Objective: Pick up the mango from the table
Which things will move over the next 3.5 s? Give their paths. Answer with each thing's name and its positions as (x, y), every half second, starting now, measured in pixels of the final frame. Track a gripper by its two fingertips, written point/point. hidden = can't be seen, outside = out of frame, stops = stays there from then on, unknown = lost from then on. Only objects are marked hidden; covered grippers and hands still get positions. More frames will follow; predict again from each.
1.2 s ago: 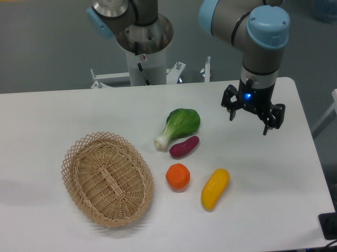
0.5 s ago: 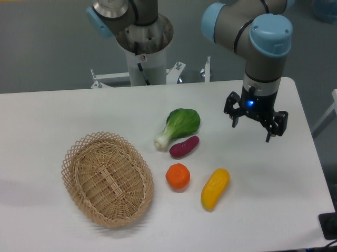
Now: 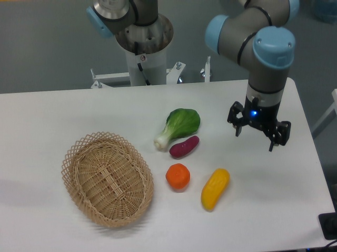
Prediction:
gripper: (270, 148)/(240, 134) (267, 169)/(238, 156) (244, 181)/(217, 167) (233, 183)/(208, 169) (230, 184)/(206, 169) (225, 183)/(214, 177) (228, 188)/(215, 182) (217, 179)/(203, 175)

